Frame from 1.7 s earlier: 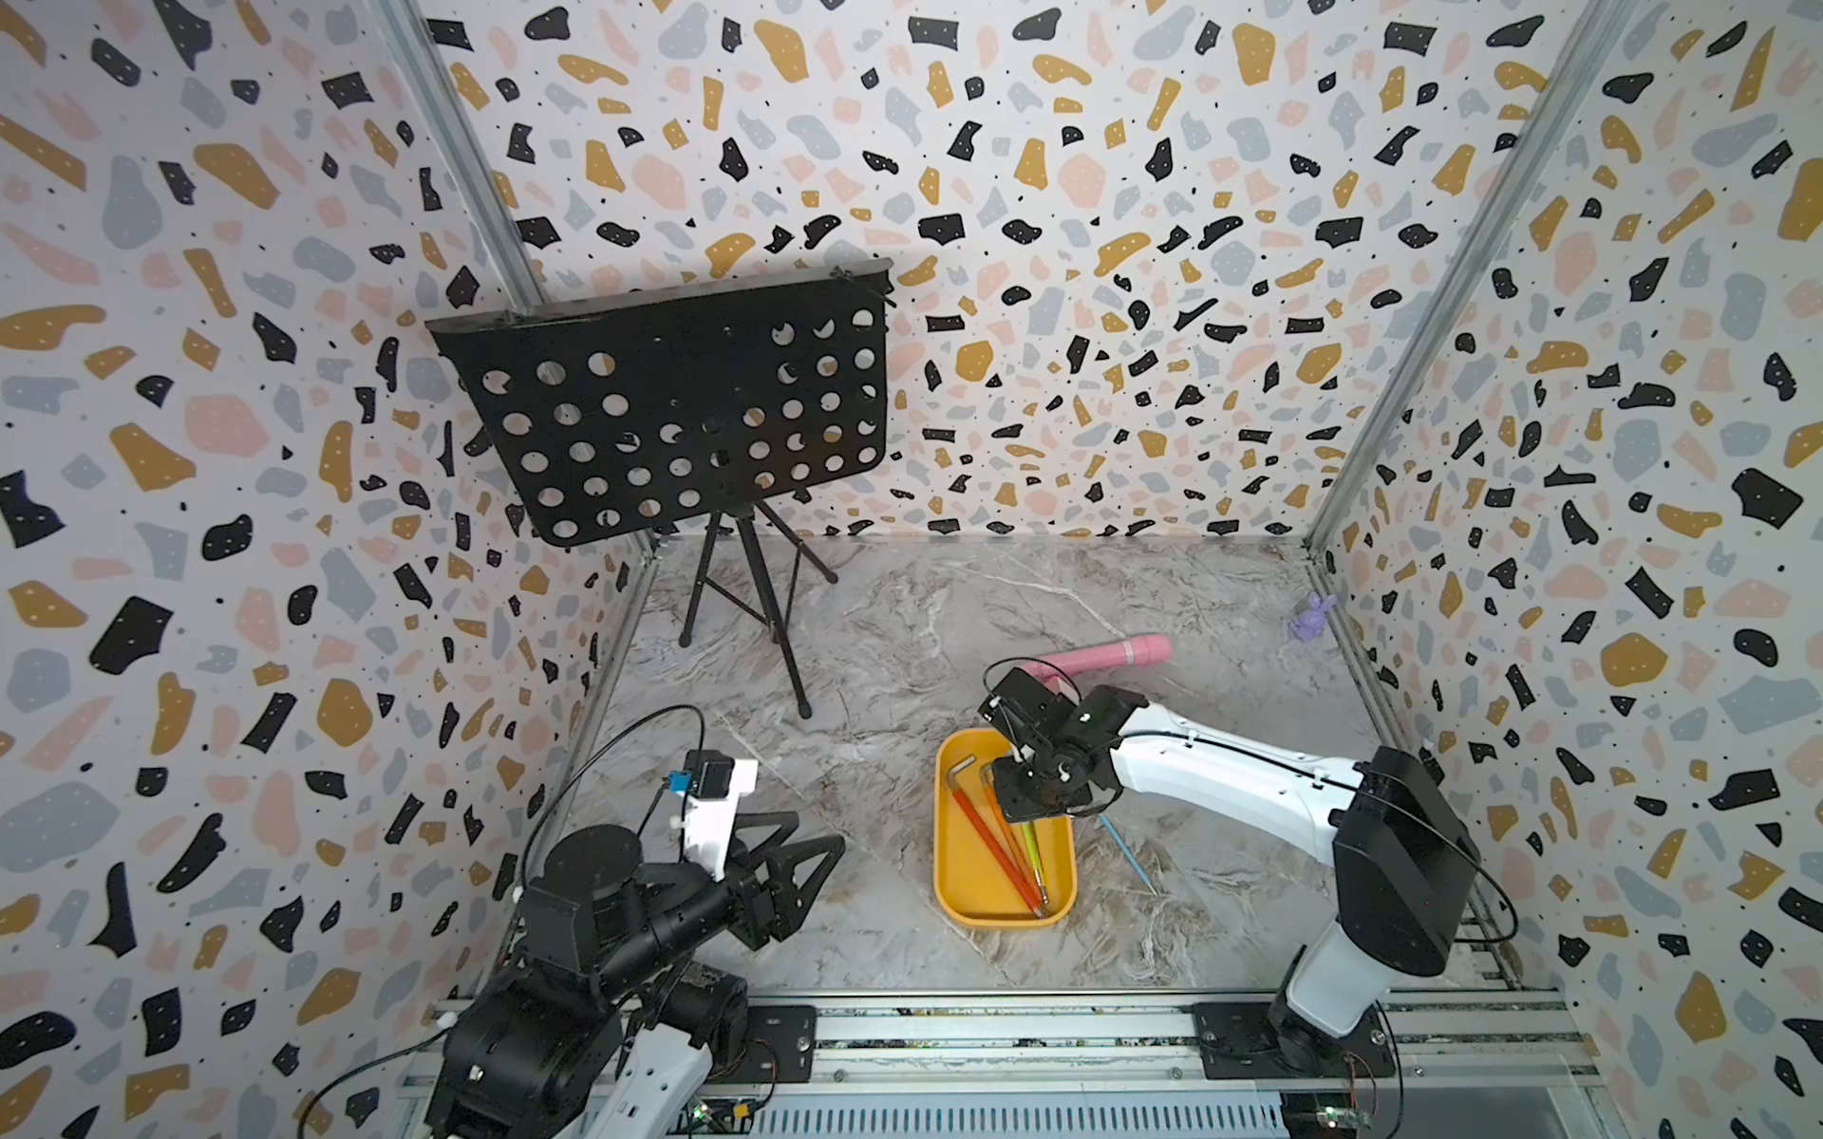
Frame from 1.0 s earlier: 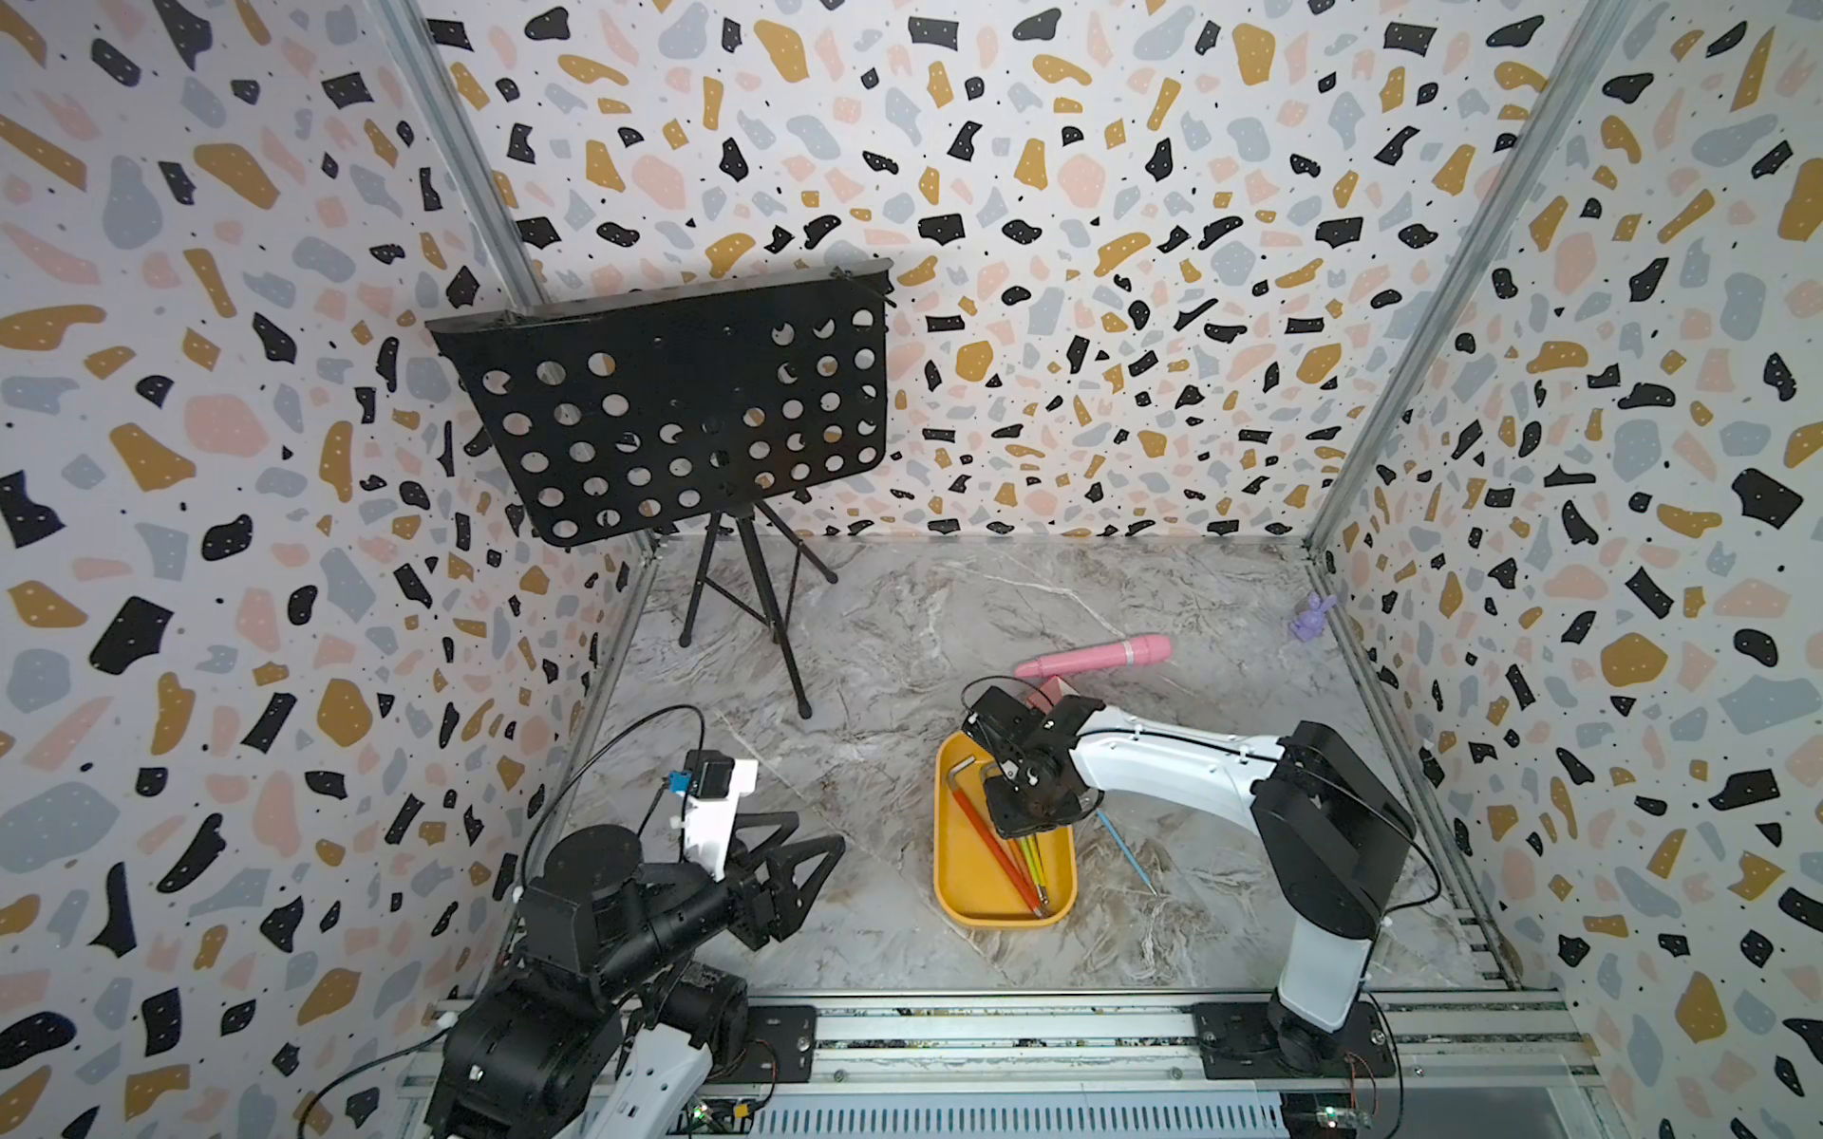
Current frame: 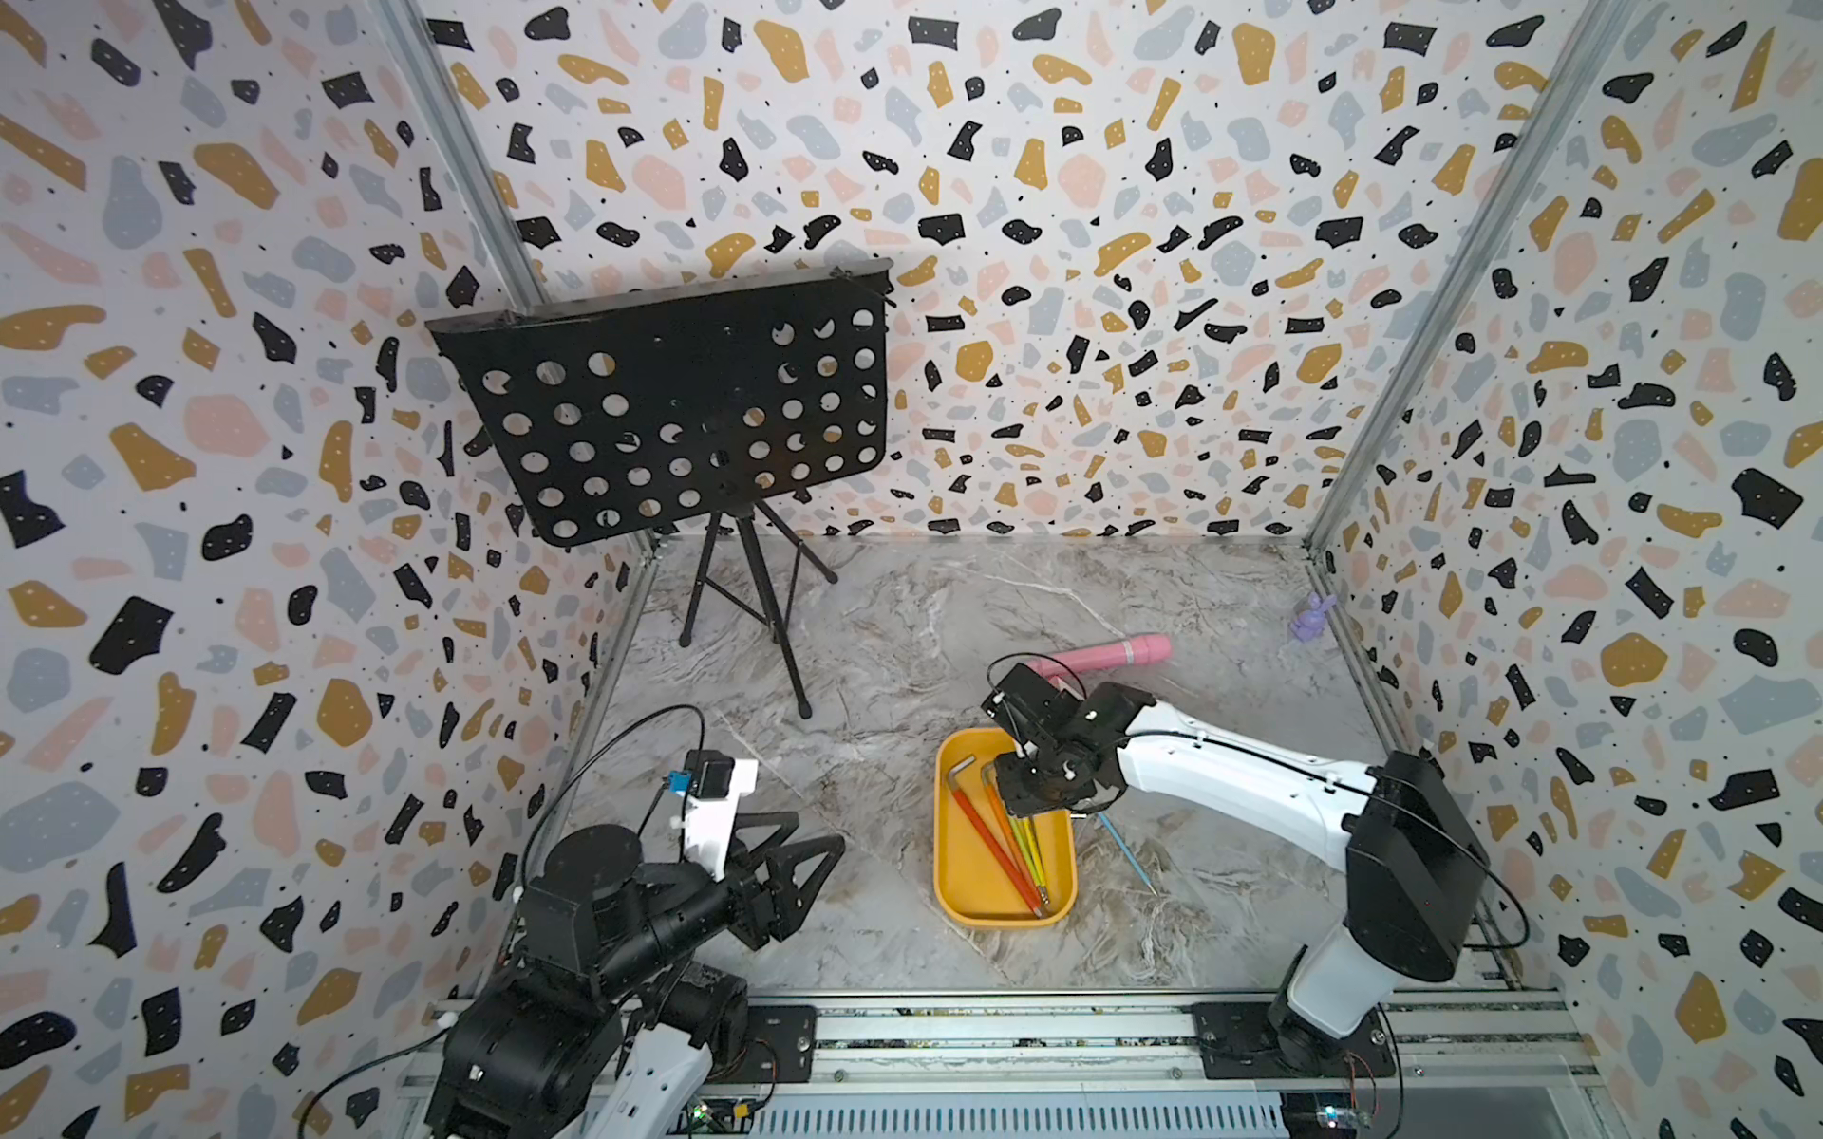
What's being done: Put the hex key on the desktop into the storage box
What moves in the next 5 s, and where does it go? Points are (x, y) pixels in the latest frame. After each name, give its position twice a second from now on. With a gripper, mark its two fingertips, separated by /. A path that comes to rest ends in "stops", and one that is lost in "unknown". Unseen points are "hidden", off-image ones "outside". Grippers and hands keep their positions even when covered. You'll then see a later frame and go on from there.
blue hex key: (1125, 849) (1125, 849) (1125, 849) (1125, 849) (1125, 849) (1125, 849) (1127, 847) (1130, 838) (1131, 811) (1075, 815) (1045, 826)
right gripper: (1017, 809)/(1045, 806) (1058, 811)/(1087, 808) (1100, 814)/(1128, 811) (1111, 825)/(1139, 822) (1107, 837)/(1135, 834) (1109, 840)/(1132, 837) (1116, 838)/(1131, 837) (1123, 830)/(1134, 830) (1125, 802)/(1136, 802) (1070, 807)/(1081, 807) (1037, 817)/(1049, 817)

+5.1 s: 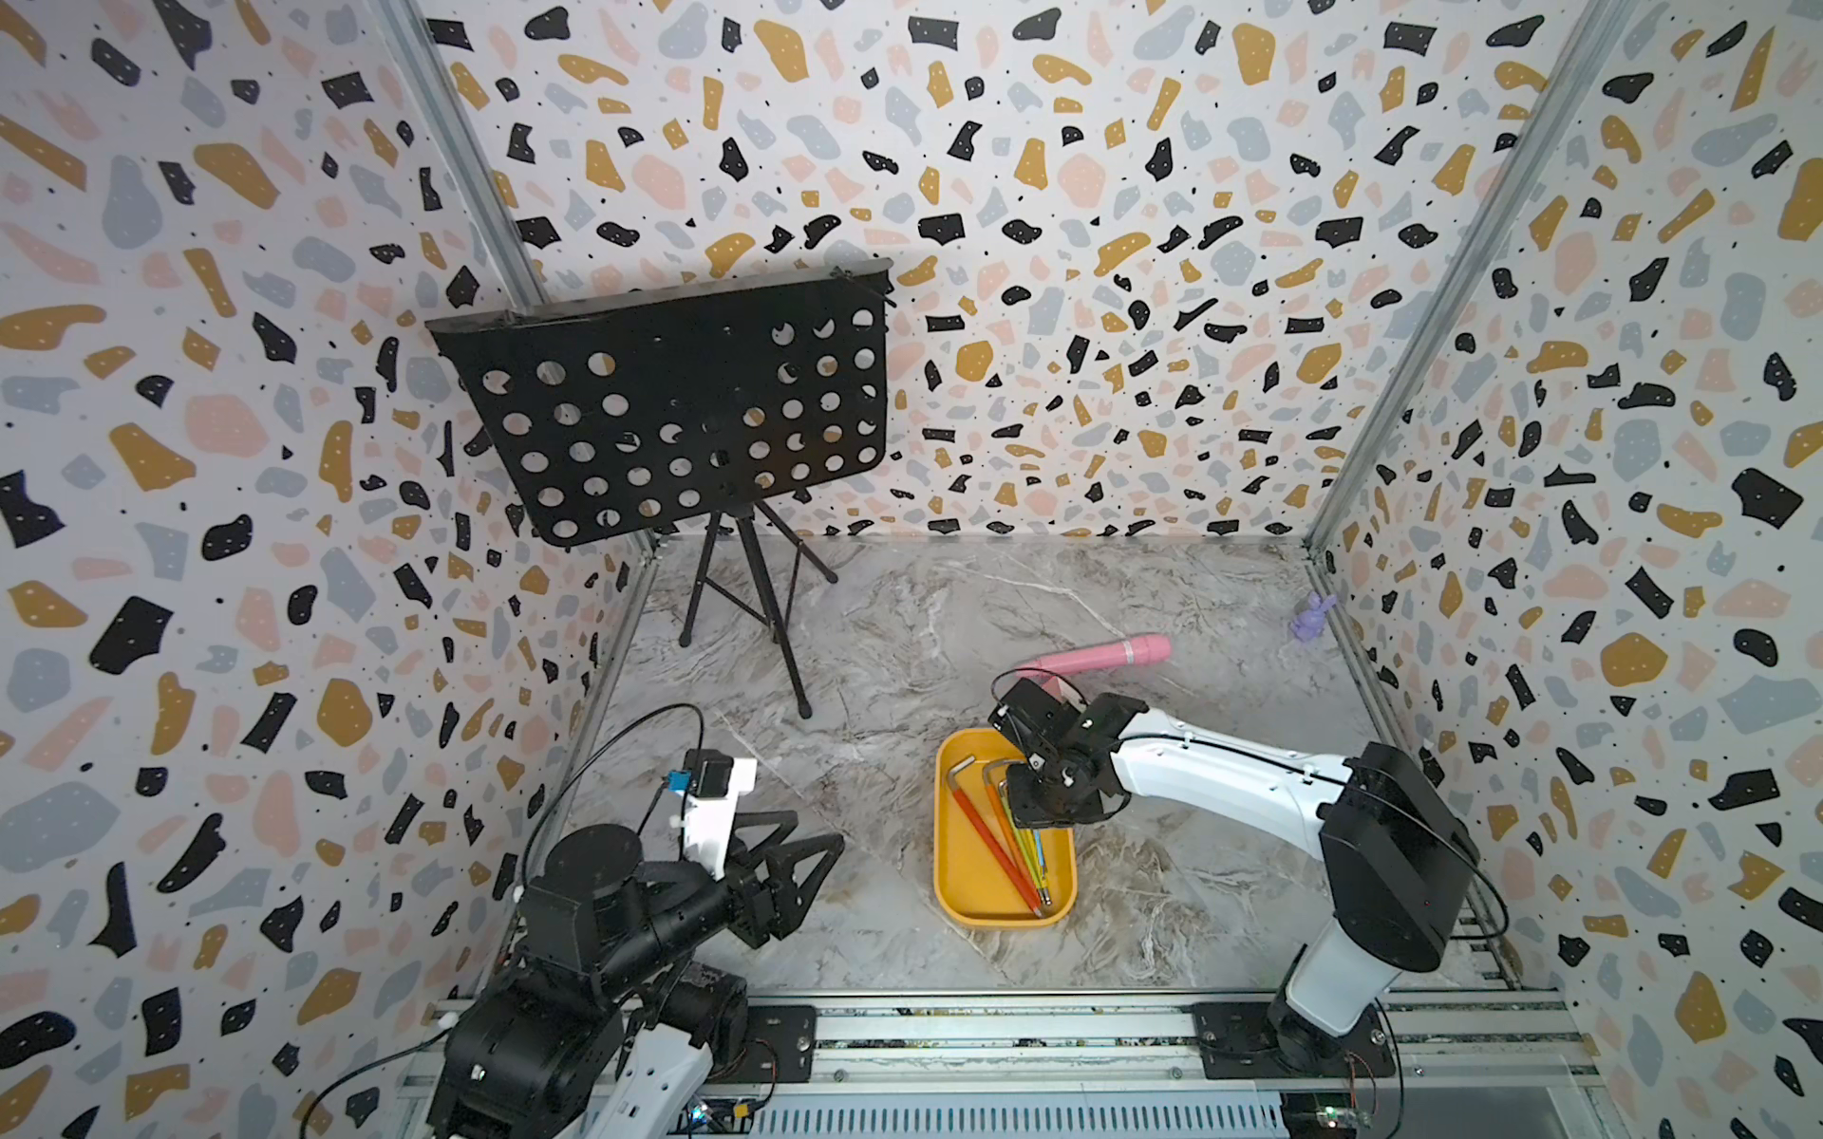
right gripper: (1031, 820)/(1043, 820) (1031, 823)/(1043, 823) (1025, 826)/(1051, 823) (1051, 793)/(1076, 791) (1126, 818)/(1151, 818) (1089, 837)/(1115, 837) (1062, 849)/(1087, 849) (1051, 849)/(1077, 849) (1056, 851)/(1079, 851) (1083, 842)/(1105, 842) (1091, 835)/(1109, 835)

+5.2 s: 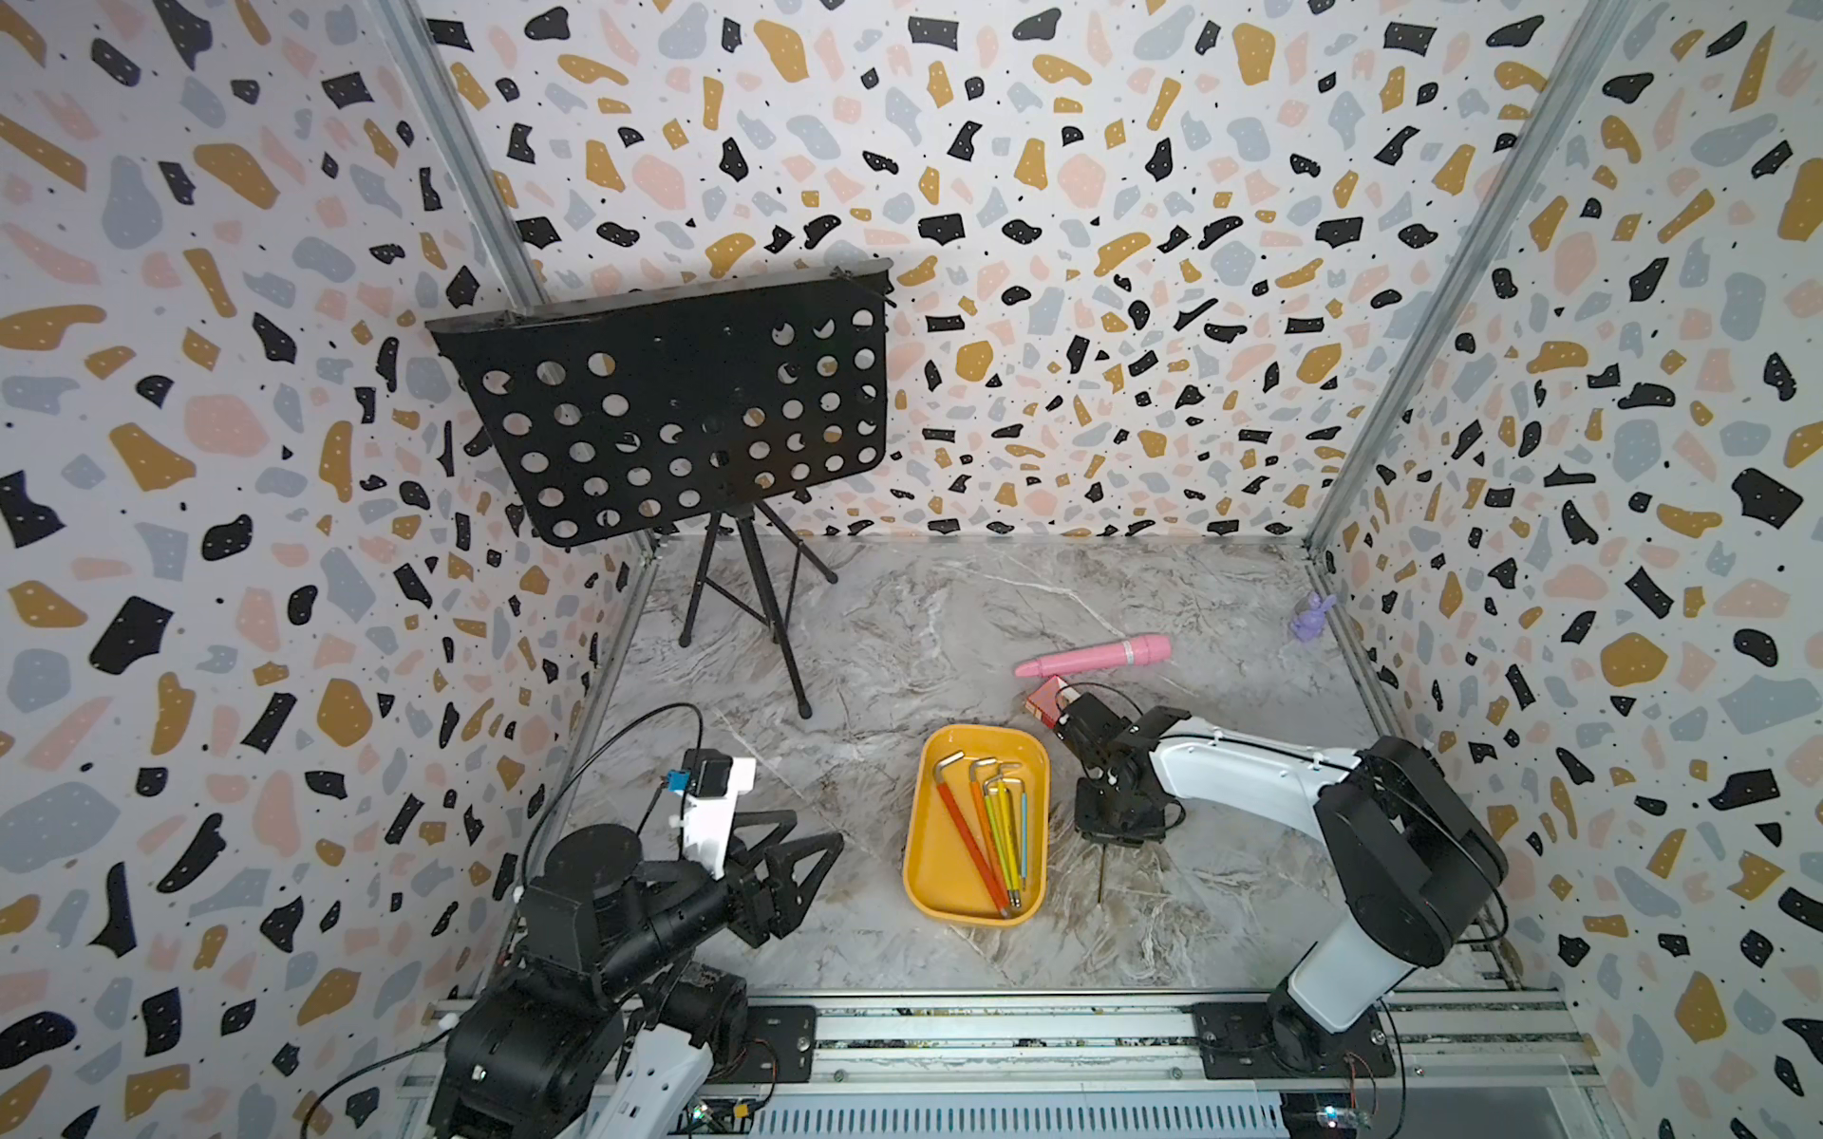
thin black hex key: (1102, 857) (1105, 857) (1111, 849) (1053, 815) (1018, 820) (1002, 840) stops
left gripper: (795, 817)/(843, 840) (795, 817)/(843, 840) (795, 817)/(843, 840) (795, 817)/(843, 840) (795, 817)/(843, 840) (795, 817)/(843, 840) (794, 817)/(843, 839) (792, 815)/(843, 835) (781, 803)/(838, 820) (763, 796)/(833, 804) (751, 797)/(829, 799)
right gripper: (1094, 831)/(1111, 831) (1099, 831)/(1111, 831) (1102, 823)/(1114, 823) (1045, 793)/(1056, 793) (1009, 797)/(1021, 797) (993, 817)/(1005, 817) (995, 809)/(1021, 806) (1042, 766)/(1070, 766) (1175, 770)/(1246, 776) (1202, 762)/(1322, 763) (1186, 749)/(1293, 742)

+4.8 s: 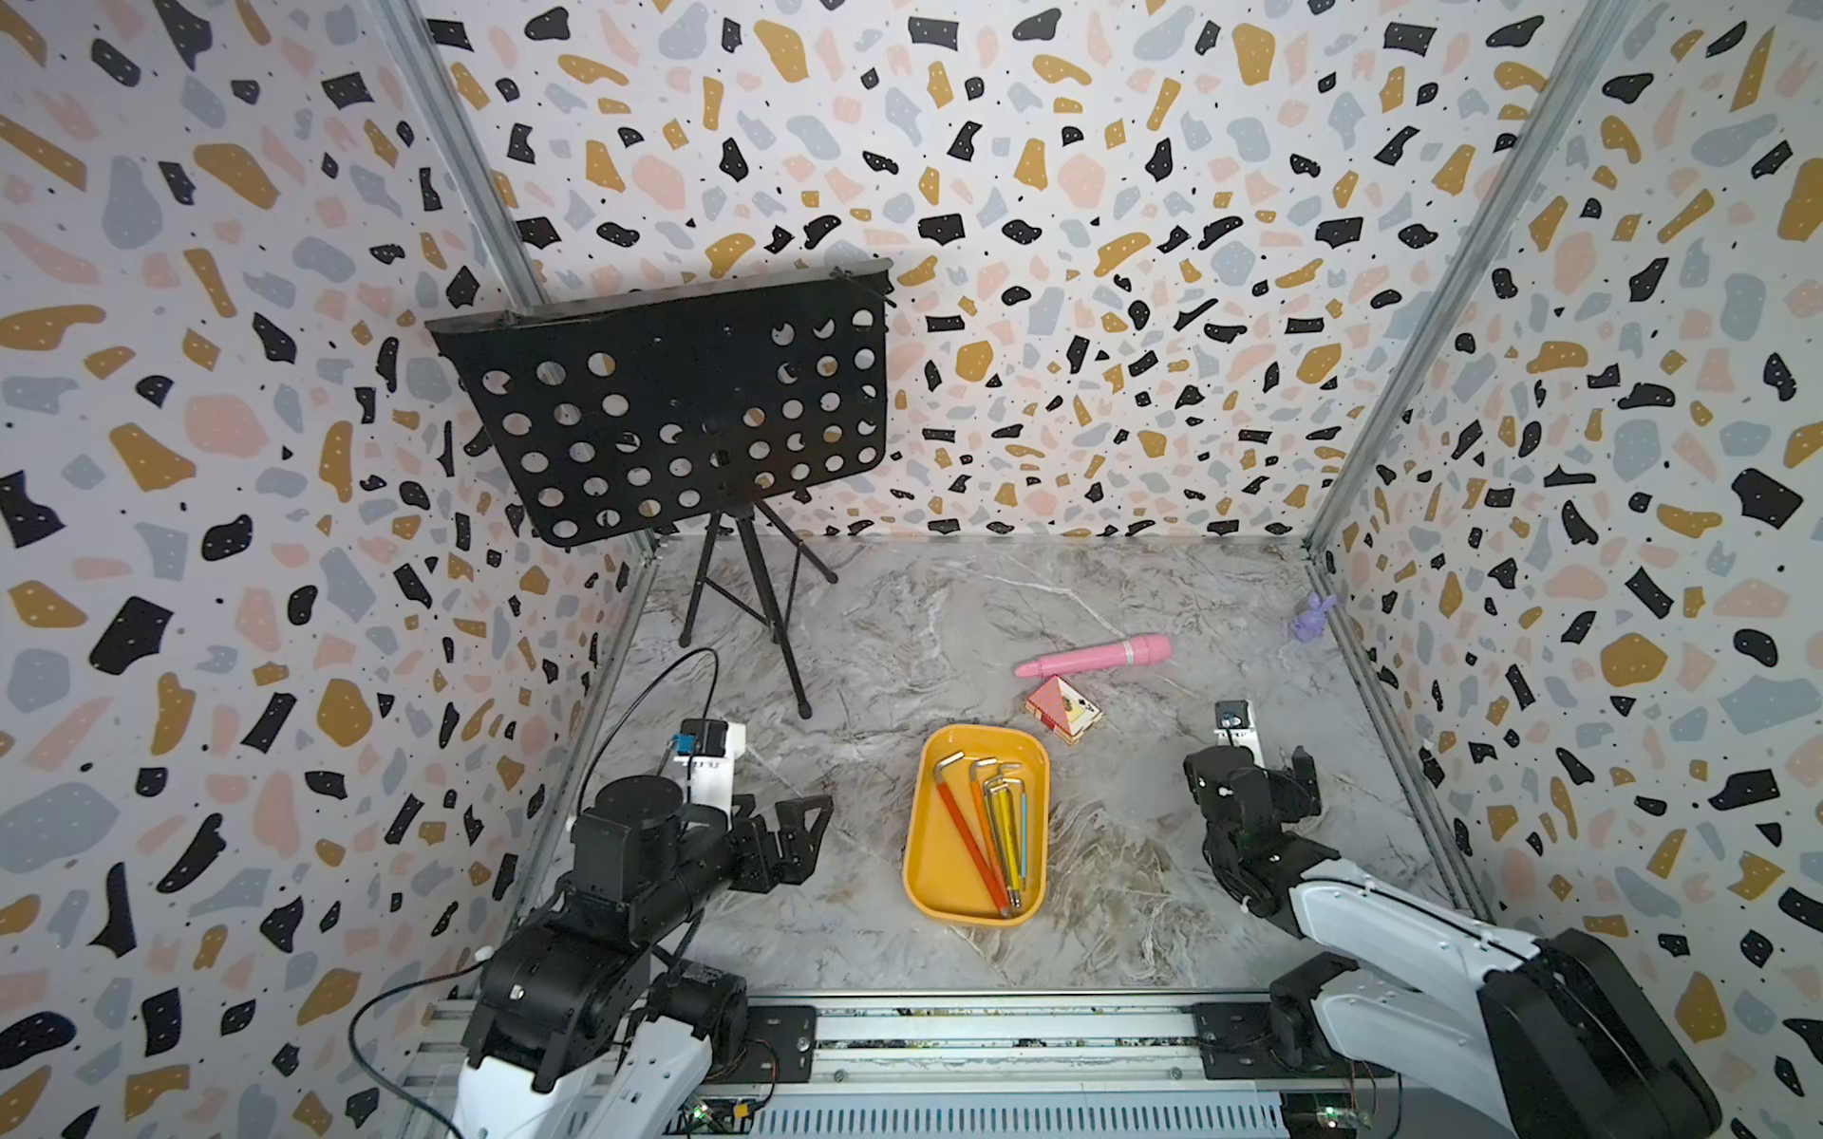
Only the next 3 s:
left gripper: (755, 797)/(832, 800) (745, 798)/(825, 798) (736, 798)/(815, 797) (715, 786)/(796, 778) (700, 756)/(805, 750) (696, 724)/(799, 718) (696, 711)/(795, 705)
right gripper: (1194, 760)/(1305, 755) (1184, 732)/(1286, 726) (1203, 711)/(1303, 712) stops

